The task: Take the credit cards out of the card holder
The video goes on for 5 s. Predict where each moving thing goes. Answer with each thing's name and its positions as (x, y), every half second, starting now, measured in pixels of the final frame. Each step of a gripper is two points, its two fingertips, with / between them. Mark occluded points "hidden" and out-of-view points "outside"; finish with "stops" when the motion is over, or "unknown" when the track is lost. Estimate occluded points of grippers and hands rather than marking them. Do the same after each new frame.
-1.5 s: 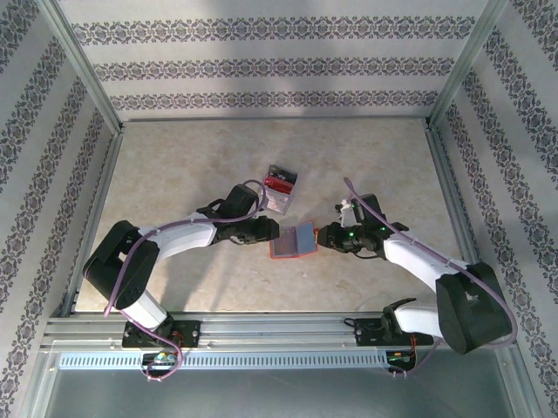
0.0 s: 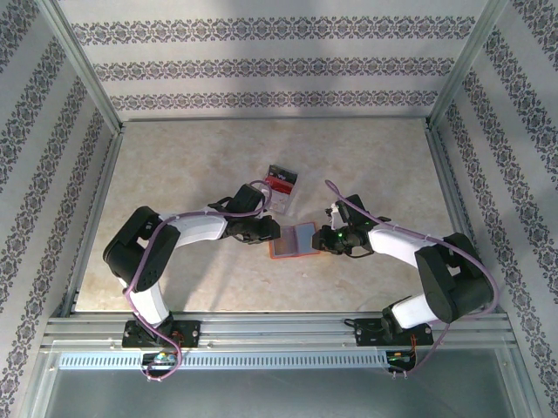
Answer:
robot's left gripper: (275, 237)/(279, 236) (272, 238)/(276, 237) (276, 238)/(280, 237) (271, 237)/(276, 237) (272, 239)/(277, 238) (278, 239)/(283, 239) (287, 235)/(292, 235) (300, 233)/(308, 232) (307, 233)/(316, 232) (307, 228)/(317, 228) (292, 218)/(301, 218)
robot's right gripper: (313, 245)/(318, 247) (312, 246)/(318, 247) (312, 246)/(317, 247) (312, 246)/(317, 247) (312, 246)/(317, 247) (311, 246)/(317, 248) (311, 246)/(316, 247) (320, 233)/(326, 236) (325, 233)/(331, 236) (324, 234)/(330, 237) (309, 229)/(314, 231)

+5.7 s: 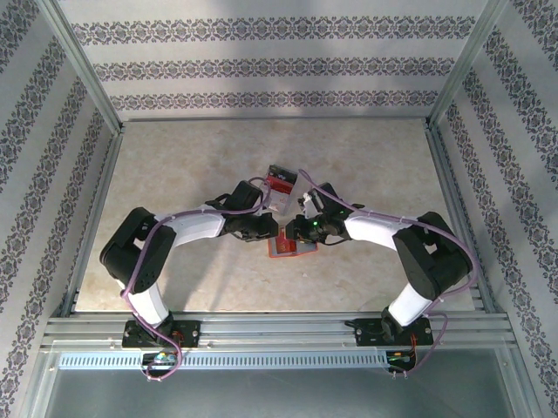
red credit card: (285, 240) (285, 239) (285, 239) (285, 239) (285, 239) (287, 239) (292, 239) (302, 228) (307, 209) (296, 210) (288, 216)
robot's left gripper: (276, 234)/(278, 234) (275, 238)/(276, 238) (275, 239)/(276, 238) (275, 239)/(276, 238) (275, 238)/(276, 238) (276, 238)/(277, 238) (276, 238)/(277, 238) (272, 235)/(279, 233) (247, 193)/(262, 194) (252, 195)/(262, 216) (270, 211)/(274, 233)
robot's right gripper: (286, 236)/(291, 237) (290, 234)/(295, 236) (292, 237)/(297, 239) (290, 237)/(294, 239) (289, 238)/(293, 240) (292, 239)/(294, 240) (298, 238)/(300, 239) (311, 231)/(311, 231) (315, 208)/(315, 208) (301, 211)/(301, 211) (291, 219)/(291, 219)

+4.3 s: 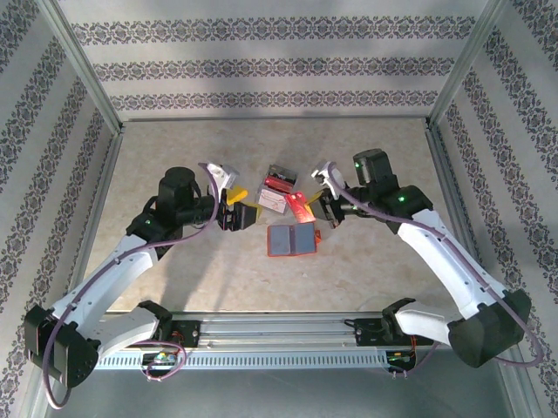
red credit card: (300, 207) (291, 213) (282, 219) (281, 218) (279, 216) (279, 204) (279, 189) (278, 183) stops
robot's left gripper: (248, 194)/(262, 208) (264, 203)/(270, 229) (276, 225)/(276, 225) (276, 221)/(277, 221) (276, 219)/(276, 222) (250, 205)/(263, 229) (201, 204)/(231, 223) (194, 212)/(225, 228) stops
robot's right gripper: (306, 206)/(306, 206) (296, 218)/(296, 218) (288, 222)/(288, 222) (288, 225)/(288, 215) (285, 219)/(285, 219) (284, 208)/(284, 208) (283, 188)/(283, 188) (278, 179)/(278, 179) stops

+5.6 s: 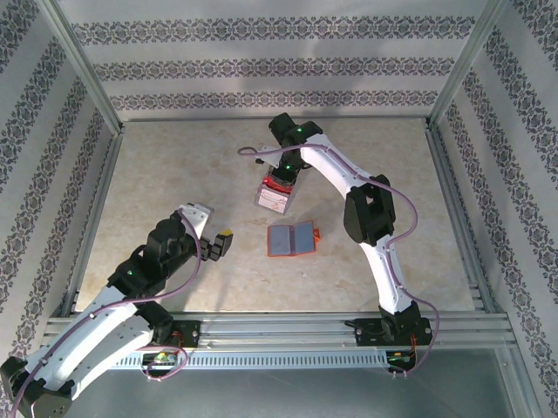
robot's left gripper: (198, 215)/(228, 231) (199, 216)/(229, 231) (202, 221)/(233, 228) (220, 227)/(242, 226) (230, 235)/(245, 233) (236, 239)/(249, 236) (252, 235)/(261, 233) (268, 233)/(272, 232) (273, 231)/(276, 231) (273, 237)/(276, 237) (280, 239)/(282, 238)
robot's right gripper: (281, 182)/(282, 179) (285, 173)/(290, 168) (300, 197)/(306, 193) (309, 232)/(311, 231) (302, 237)/(302, 237) (300, 242)/(300, 242) (307, 246)/(307, 246) stops

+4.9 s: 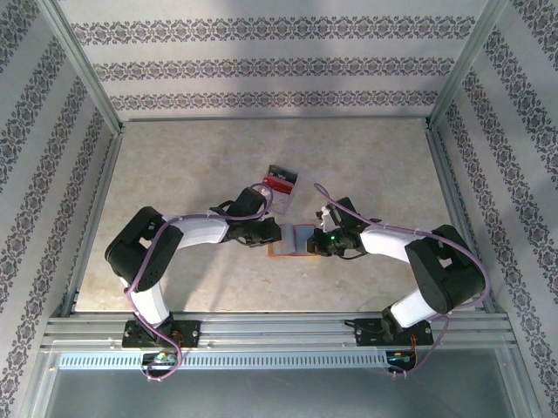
robot's left gripper: (278, 239)/(281, 239) (285, 235)/(288, 235) (289, 234)/(292, 234) (276, 230)/(279, 230) (275, 237)/(278, 237) (285, 239)/(288, 238) (286, 239)/(289, 239) (286, 239)/(289, 239) (287, 237)/(290, 237) (285, 233)/(288, 233) (281, 243)/(283, 242)
robot's right gripper: (308, 249)/(308, 249) (307, 249)/(308, 249) (307, 249)/(307, 249) (307, 249)/(308, 249) (307, 249)/(308, 249) (307, 249)/(307, 249) (301, 243)/(301, 243) (293, 246)/(293, 246) (296, 249)/(296, 249) stops

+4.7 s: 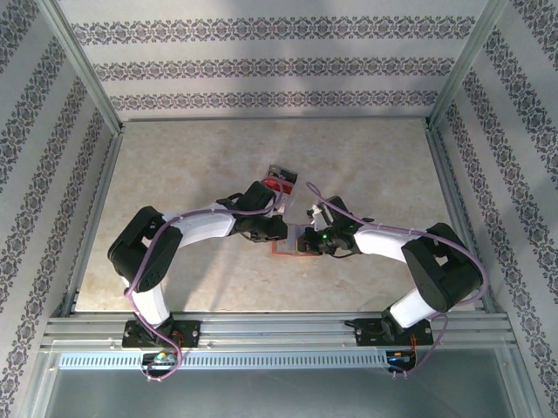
robot's left gripper: (283, 237)/(286, 236) (281, 242)/(284, 242) (281, 242)/(284, 242) (281, 242)/(285, 242) (290, 232)/(294, 231) (303, 229)/(306, 228) (304, 231)/(308, 230) (300, 225)/(304, 224) (278, 239)/(281, 239) stops
robot's right gripper: (298, 248)/(298, 248) (305, 247)/(305, 247) (316, 236)/(316, 236) (292, 242)/(292, 242) (312, 234)/(312, 234) (316, 237)/(316, 237) (310, 242)/(310, 242) (316, 248)/(316, 248) (317, 250)/(317, 250) (317, 251)/(318, 251) (313, 240)/(316, 241)

